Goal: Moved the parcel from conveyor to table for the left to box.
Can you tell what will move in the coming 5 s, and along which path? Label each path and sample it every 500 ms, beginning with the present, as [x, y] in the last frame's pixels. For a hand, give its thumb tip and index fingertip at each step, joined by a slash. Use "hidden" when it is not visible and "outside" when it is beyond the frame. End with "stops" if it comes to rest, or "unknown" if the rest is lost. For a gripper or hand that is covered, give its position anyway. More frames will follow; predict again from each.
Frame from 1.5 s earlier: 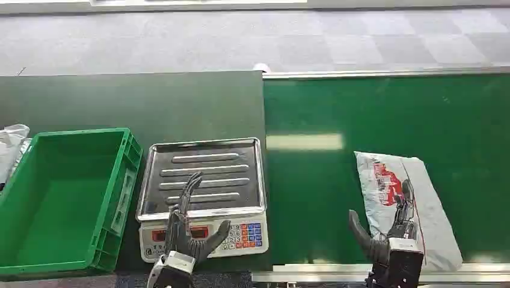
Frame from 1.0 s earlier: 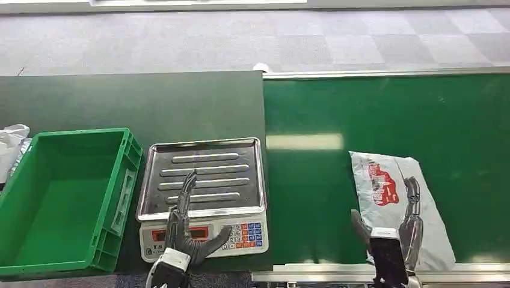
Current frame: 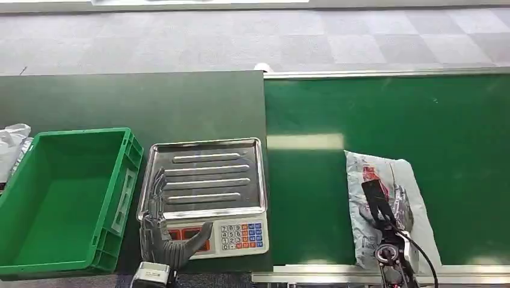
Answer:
grey plastic parcel with red print: [391, 210] [390, 213] [390, 216] [438, 192] [469, 169] [362, 121] [255, 119] [229, 148] [226, 158] stops
left robot hand: [210, 224]/[163, 169] [216, 224]/[174, 170] [223, 224]/[186, 170] [196, 206]/[146, 156] [168, 193]/[104, 149] [153, 180]/[79, 139] [158, 168]/[84, 124] [151, 171]/[77, 129] [141, 172]/[63, 135] stops
right robot hand: [362, 209]/[399, 187] [368, 212]/[397, 198] [375, 215]/[394, 209] [425, 205]/[453, 207] [456, 190]/[489, 198] [364, 123]/[382, 115] [256, 118]/[262, 97] [214, 142]/[204, 113] [204, 149]/[198, 111] stops

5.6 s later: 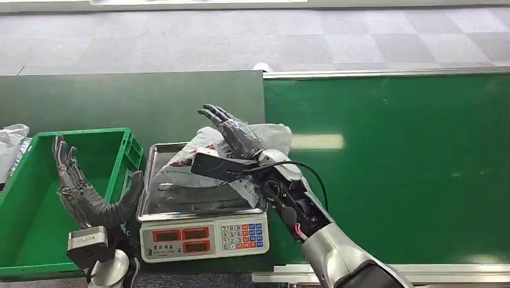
grey plastic parcel with red print: [226, 160] [222, 181] [224, 181] [224, 181] [224, 181] [228, 181] [223, 174] [222, 173] [200, 173] [93, 150] [59, 144]
left robot hand: [139, 173]/[59, 137] [157, 178]/[91, 134] [159, 178]/[95, 134] [175, 182]/[121, 134] [224, 192]/[204, 137] [244, 190]/[236, 141] [243, 184]/[242, 147] [235, 174]/[237, 156] [191, 170]/[185, 148] [65, 168]/[44, 135] [45, 155]/[22, 127]
right robot hand: [203, 150]/[199, 111] [238, 150]/[237, 80] [260, 141]/[263, 74] [257, 129]/[279, 59] [350, 142]/[422, 94] [355, 154]/[431, 102] [356, 155]/[431, 102] [361, 159]/[436, 106] [369, 168]/[443, 120] [380, 178]/[456, 135] [388, 180]/[464, 140]

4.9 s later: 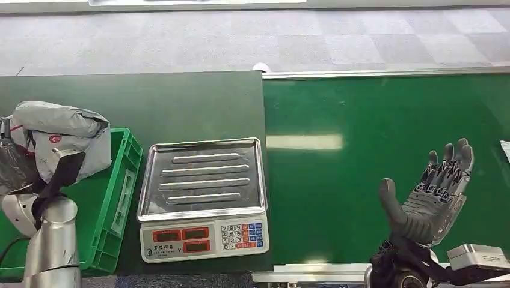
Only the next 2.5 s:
grey plastic parcel with red print: [57, 143] [64, 145] [88, 150] [87, 152] stops
white plastic parcel: [506, 150] [504, 154] [502, 158] [500, 162] [498, 165] [497, 168]
left robot hand: [44, 155]/[20, 127] [52, 155]/[30, 123] [68, 158]/[11, 100] [74, 149]/[21, 97] [80, 140]/[31, 94] [84, 135]/[37, 92]

